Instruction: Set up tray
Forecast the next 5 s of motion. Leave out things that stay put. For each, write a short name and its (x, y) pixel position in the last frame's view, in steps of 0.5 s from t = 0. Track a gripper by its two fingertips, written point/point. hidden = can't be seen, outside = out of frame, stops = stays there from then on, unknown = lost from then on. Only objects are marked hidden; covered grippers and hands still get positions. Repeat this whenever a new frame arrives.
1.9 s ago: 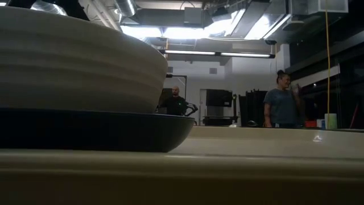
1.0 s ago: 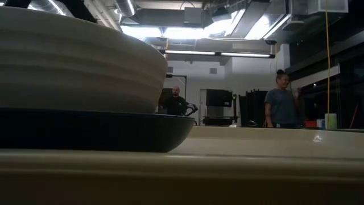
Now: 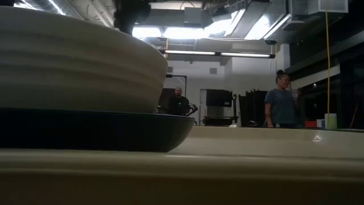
teal cloth napkin: hidden (155, 64) (164, 28) (165, 30) (166, 34) (172, 41) (192, 33) (203, 34) (205, 35) (200, 39) (192, 37)
left gripper: (124, 60)/(127, 60) (140, 19)/(143, 18) outside outside outside outside outside outside outside outside outside

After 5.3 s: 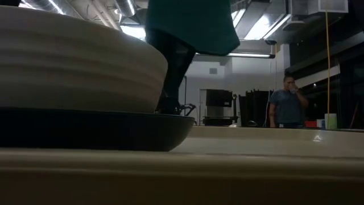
teal cloth napkin: (188, 33) (185, 34) (183, 35) (181, 37) (183, 36) (184, 28) (187, 25) (193, 25) (201, 14) (199, 15) (194, 19)

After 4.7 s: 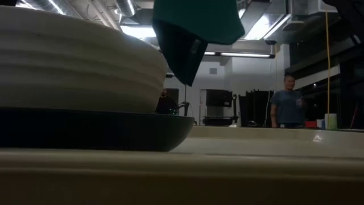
teal cloth napkin: (195, 18) (193, 19) (186, 21) (183, 22) (186, 23) (190, 24) (188, 29) (199, 41) (234, 45) (278, 34) (315, 27)

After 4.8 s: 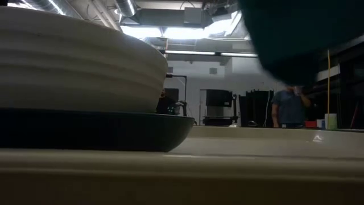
teal cloth napkin: (301, 24) (335, 31) (347, 44) (345, 61) (349, 79) (336, 91) (320, 102) (314, 115) (311, 123) (314, 125) (301, 131)
right gripper: outside outside outside outside outside (311, 74)/(316, 75) (299, 86)/(304, 87) (279, 106)/(285, 107) (269, 119)/(275, 119) (273, 120)/(279, 120) (264, 120)/(271, 120)

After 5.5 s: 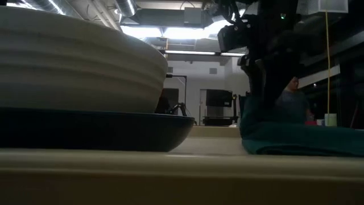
teal cloth napkin: (303, 137) (304, 140) (304, 140) (304, 140) (304, 140) (305, 140) (306, 140) (308, 141) stops
right gripper: (256, 108)/(267, 108) (217, 96)/(225, 97) (239, 97)/(247, 98) (263, 101)/(271, 102) (305, 121)/(315, 123) (351, 135)/(361, 140) (358, 140)/(363, 142) (360, 139)/(363, 142) (358, 136)/(363, 138) (302, 108)/(308, 110) (260, 95)/(266, 97)

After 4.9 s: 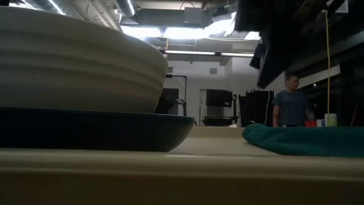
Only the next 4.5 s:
right gripper: (258, 86)/(263, 88) (269, 129)/(276, 130) (271, 136)/(278, 137) (248, 79)/(264, 77) (251, 95)/(264, 94) (255, 112)/(263, 111) (256, 127)/(263, 127) (248, 136)/(261, 136) (245, 141)/(261, 141) (247, 146)/(265, 146)

